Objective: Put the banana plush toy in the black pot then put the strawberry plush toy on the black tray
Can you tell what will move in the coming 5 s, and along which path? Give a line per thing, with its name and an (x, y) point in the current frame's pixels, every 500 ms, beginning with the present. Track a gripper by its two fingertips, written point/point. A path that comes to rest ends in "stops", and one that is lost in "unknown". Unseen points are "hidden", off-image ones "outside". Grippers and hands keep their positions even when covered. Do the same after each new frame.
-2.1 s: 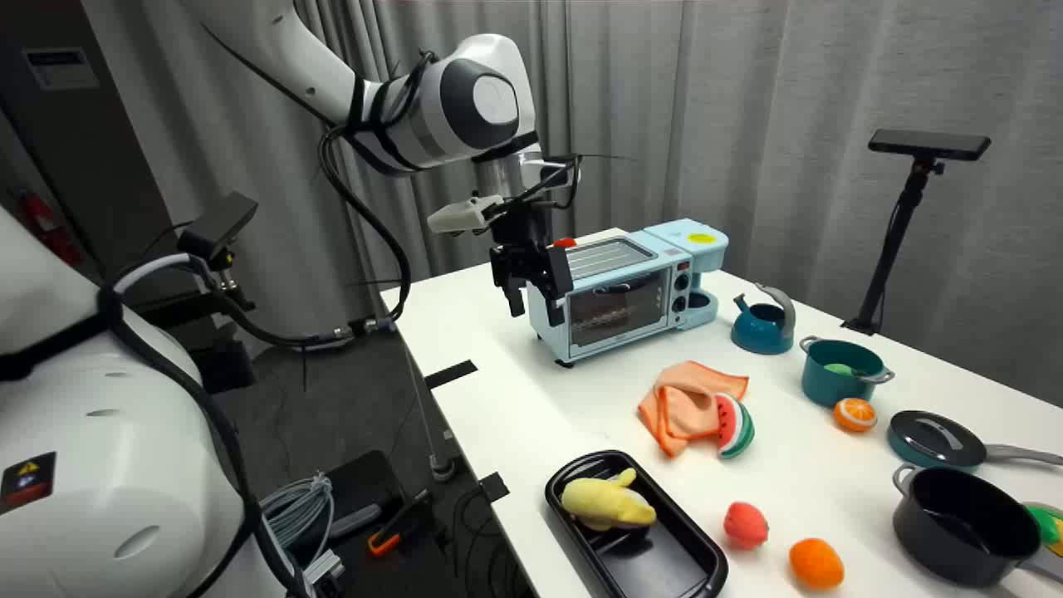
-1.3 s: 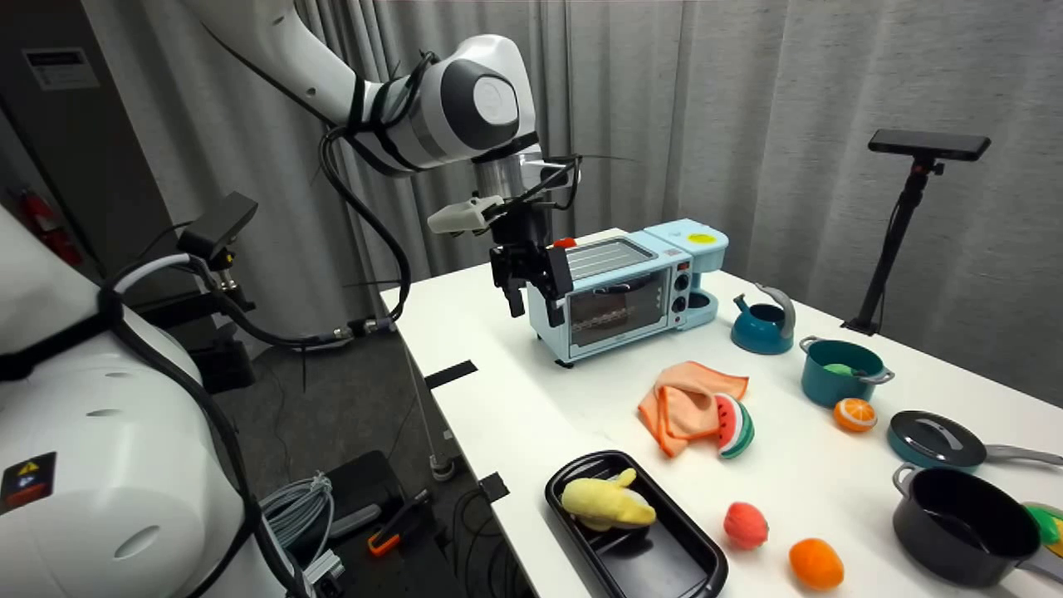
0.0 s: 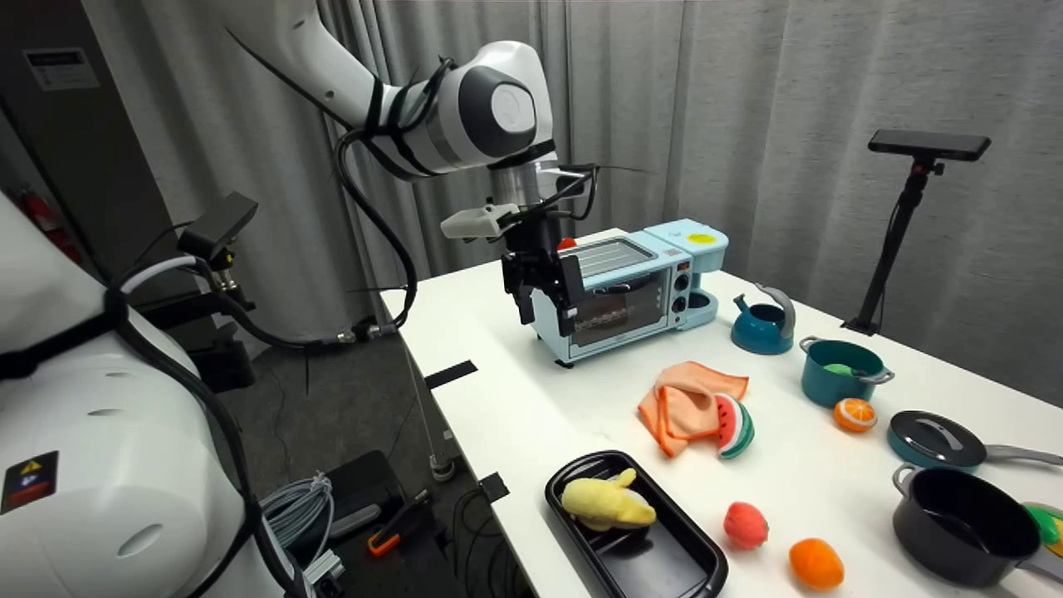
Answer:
yellow banana plush toy: (608, 502) (608, 502) (608, 502) (608, 502) (608, 502) (608, 502) (611, 502) (634, 488) (700, 444) (793, 450) (890, 463)
gripper: (569, 333)/(532, 323) (619, 368)/(577, 350) (636, 400)/(598, 372) (627, 440)/(590, 406) (625, 485)/(590, 445) (617, 520)/(583, 475) (602, 532)/(579, 500) (612, 510)/(605, 501) (680, 461)/(673, 454) (783, 447)/(774, 440) (884, 479)/(874, 471)

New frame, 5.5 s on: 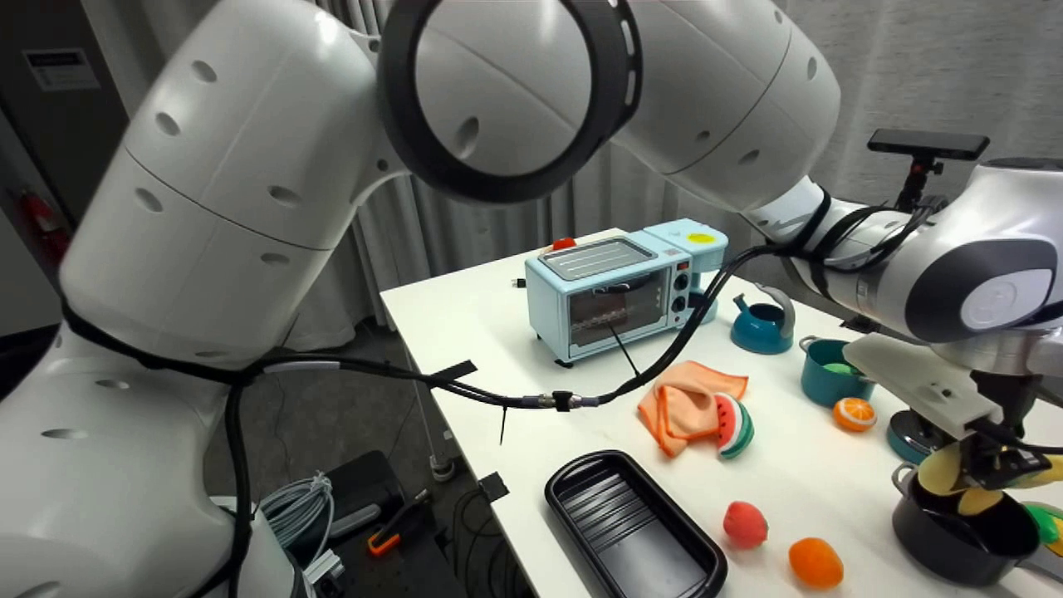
yellow banana plush toy: (980, 475) (978, 486) (975, 496) stops
red strawberry plush toy: (746, 525) (746, 525) (746, 525) (746, 525) (746, 525) (746, 525) (746, 525) (746, 525) (744, 525) (729, 521) (734, 507)
gripper: (961, 492)/(950, 483) (995, 500)/(962, 471) (1004, 491)/(942, 439) (940, 463)/(876, 417) (870, 469)/(809, 424) (812, 492)/(759, 447) (780, 508)/(728, 462) (770, 523)/(715, 481) (768, 535)/(710, 493) (749, 539)/(712, 511) (743, 522)/(731, 513)

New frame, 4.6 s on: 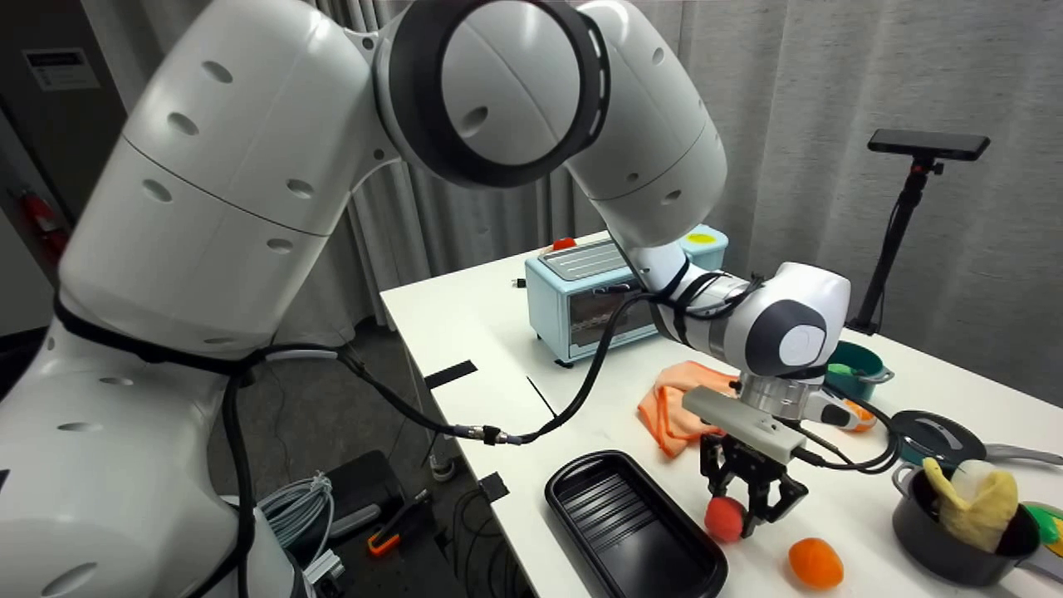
red strawberry plush toy: (726, 520) (738, 498) (740, 454) (698, 426) (636, 430) (602, 441) (598, 462) (593, 482) stops
gripper: (746, 536)/(716, 513) (745, 516)/(736, 509) (762, 458)/(752, 452) (709, 430)/(698, 424) (645, 432)/(635, 428) (608, 443)/(599, 438) (622, 458)/(589, 442) (643, 459)/(592, 432) (668, 448)/(616, 419) (691, 426)/(638, 395) (715, 404)/(660, 372)

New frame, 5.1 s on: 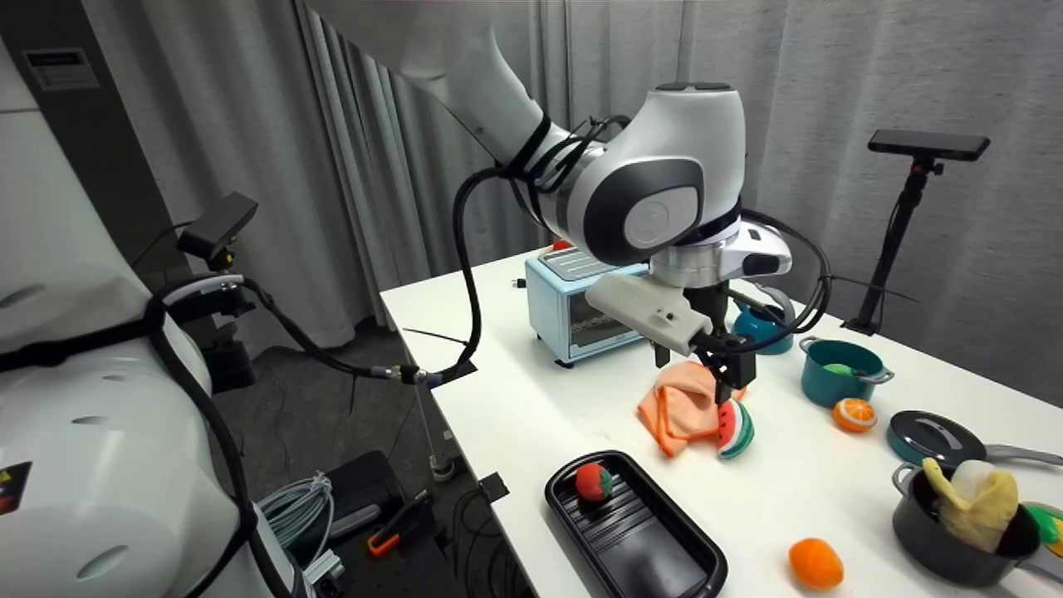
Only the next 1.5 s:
gripper: (721, 399)/(666, 366) (735, 379)/(677, 347) stops

